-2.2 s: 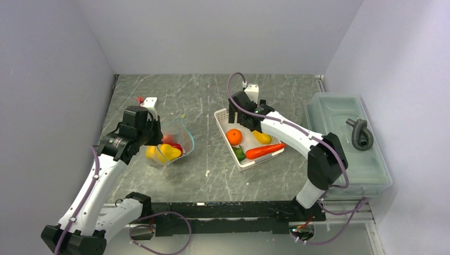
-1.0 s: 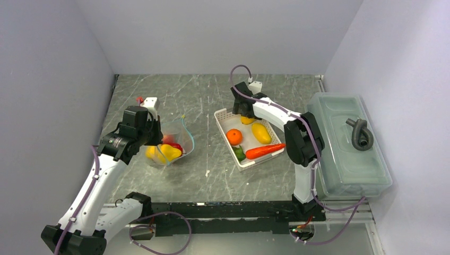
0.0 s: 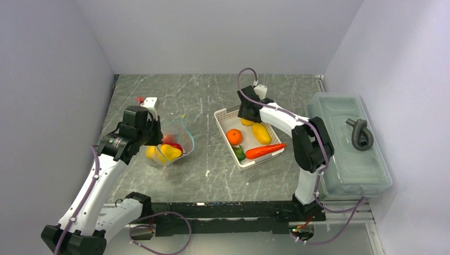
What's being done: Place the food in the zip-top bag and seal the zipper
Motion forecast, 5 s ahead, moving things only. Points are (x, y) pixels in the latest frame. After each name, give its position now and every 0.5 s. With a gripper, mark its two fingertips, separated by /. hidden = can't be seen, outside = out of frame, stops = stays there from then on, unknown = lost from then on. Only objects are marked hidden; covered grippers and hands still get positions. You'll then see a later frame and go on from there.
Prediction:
round yellow lemon: (248, 120) (243, 114) (225, 113) (201, 124) (181, 132) (176, 135) (175, 140) stops
robot's right gripper: (244, 115)/(255, 118) (241, 110)/(252, 113) (221, 114)/(232, 112) (198, 127)/(208, 120) (176, 136)/(185, 128) (171, 135)/(181, 128) (169, 136)/(186, 125) (177, 130)/(195, 119) (205, 126)/(224, 119) (232, 130)/(250, 128) (234, 131)/(252, 130)

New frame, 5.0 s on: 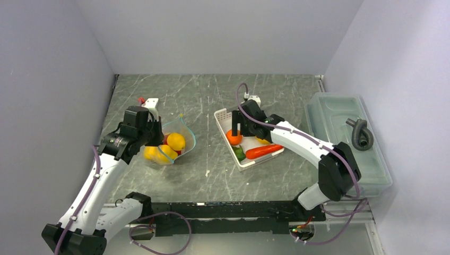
orange fruit: (234, 137) (235, 138) (237, 142) (237, 142) (238, 142) (238, 137) (228, 131) (207, 128) (184, 130) (176, 137) (178, 142)
robot's right gripper: (234, 131)/(251, 131) (229, 136)/(246, 135) (229, 137)/(244, 137) (229, 136)/(246, 135) (231, 139)/(246, 139) (233, 135)/(247, 135) (225, 129)/(239, 127) (202, 128)/(216, 124) (176, 132)/(190, 126) (169, 136)/(183, 131) (166, 137)/(184, 130)

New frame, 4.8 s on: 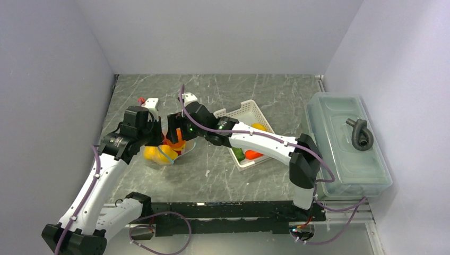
clear zip-top bag: (170, 144) (170, 146) (170, 146) (170, 146) (170, 146) (172, 144) (182, 138) (189, 141) (191, 143) (189, 137) (187, 143)
round yellow lemon: (176, 142) (178, 136) (177, 136) (176, 136) (176, 136) (179, 135) (194, 132) (201, 131) (201, 135) (198, 129) (200, 135)
orange fruit: (176, 139) (182, 149) (181, 147) (181, 147) (182, 147) (183, 145) (190, 138) (195, 138) (195, 140) (190, 134) (189, 138)
yellow pear: (166, 154) (165, 154) (165, 154) (165, 154) (165, 154) (167, 154) (181, 151) (185, 152) (184, 152) (183, 148) (177, 149)
ridged yellow fruit: (152, 152) (150, 152) (150, 152) (150, 152) (151, 152) (155, 153) (179, 158) (192, 160) (192, 162) (187, 159) (180, 161)
dark red fruit: (175, 149) (175, 149) (175, 149) (175, 149) (175, 149) (178, 150) (194, 153) (204, 153) (205, 154) (202, 151) (197, 154)
robot's left gripper: (164, 137)/(164, 137) (164, 137)/(164, 137) (164, 137)/(164, 137) (164, 137)/(164, 137) (164, 137)/(164, 137) (164, 137)/(164, 137) (162, 131)/(162, 131) (165, 136)/(165, 136) (172, 137)/(172, 137) stops
robot's right gripper: (167, 137)/(184, 131) (170, 134)/(188, 128) (185, 140)/(202, 136) (190, 146)/(204, 144) (192, 149)/(199, 149) (195, 148)/(196, 148) (199, 132)/(199, 132) (207, 131)/(207, 131) (205, 138)/(206, 138) (203, 132)/(203, 132) (203, 138)/(203, 138)

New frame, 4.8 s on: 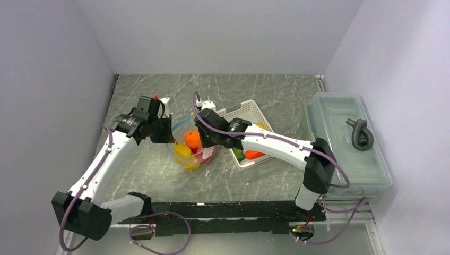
clear zip-top bag: (192, 142) (179, 143) (175, 144) (180, 145) stops
orange fruit: (193, 139) (181, 137) (177, 136) (181, 136) stops
yellow mango: (262, 133) hidden hidden (262, 133) (262, 133) (261, 133) (260, 134) (256, 133) (251, 125) (232, 119) (204, 129)
yellow pear: (183, 151) (167, 146) (162, 145) (168, 146) stops
ridged yellow fruit: (188, 163) (166, 157) (160, 156) (168, 159) stops
dark red fruit: (205, 155) (185, 153) (179, 151) (186, 151) stops
robot's left gripper: (174, 141)/(174, 141) (168, 129)/(168, 129) stops
robot's right gripper: (203, 141)/(203, 140) (199, 133)/(206, 131) (208, 124)/(220, 121) (234, 123)/(252, 121) (244, 130)/(262, 127) (251, 133)/(269, 129) (250, 135)/(266, 131) (250, 134)/(263, 132) (246, 123)/(260, 122) (225, 119)/(238, 116) (194, 133)/(205, 126)

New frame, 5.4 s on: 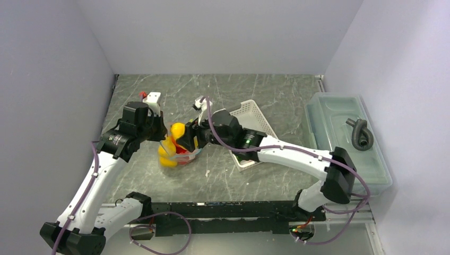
yellow mango: (184, 137) (181, 141) (183, 144) (186, 148) stops
robot's right gripper: (178, 140)/(188, 131) (176, 146)/(186, 137) (177, 147)/(191, 135) (187, 135)/(204, 123) (219, 132)/(238, 125) (250, 135)/(270, 136) (264, 140)/(279, 145) (274, 140)/(290, 147) (274, 141)/(288, 147) (276, 143)/(285, 146) (281, 142)/(282, 142)

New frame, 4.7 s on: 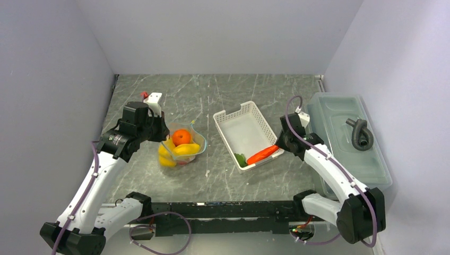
yellow mango: (186, 149) (186, 149) (186, 149) (186, 149) (186, 149) (186, 149) (187, 150) (188, 150) (188, 151) (186, 156) (183, 162)
carrot with green leaves: (259, 155) (261, 157) (260, 145) (254, 134) (229, 129) (207, 127) (191, 131) (185, 131) (182, 134) (180, 138) (176, 143)
yellow pear: (167, 148) (167, 148) (167, 148) (167, 148) (167, 148) (167, 148) (167, 148) (167, 148) (168, 149) (168, 153) (167, 157)
robot's right gripper: (279, 142)/(283, 144) (281, 141)/(282, 142) (285, 128)/(286, 129) (282, 112)/(283, 113) (254, 102)/(255, 102) (228, 99)/(229, 99) (206, 108)/(208, 107) (198, 111)/(199, 111) (192, 115)/(193, 115) (188, 122)/(190, 122) (185, 131)/(186, 131)

